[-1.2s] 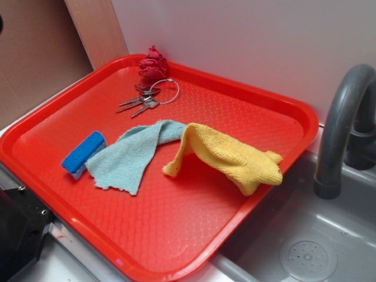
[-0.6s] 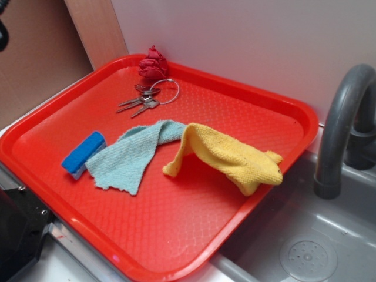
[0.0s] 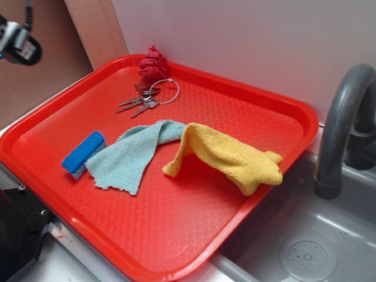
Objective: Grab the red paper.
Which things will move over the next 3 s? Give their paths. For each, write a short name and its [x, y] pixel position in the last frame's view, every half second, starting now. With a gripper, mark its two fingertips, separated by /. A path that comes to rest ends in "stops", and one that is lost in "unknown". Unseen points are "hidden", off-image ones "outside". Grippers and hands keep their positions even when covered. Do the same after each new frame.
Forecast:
crumpled red paper: [153, 65] [153, 65] [153, 65] [153, 65] [153, 65] [141, 70] [129, 75]
black robot gripper: [0, 58]/[32, 60] [52, 66]/[89, 72] [106, 95]/[140, 98] [121, 81]/[153, 82] [125, 69]/[156, 68] [120, 72]/[146, 73] [115, 76]/[137, 78]

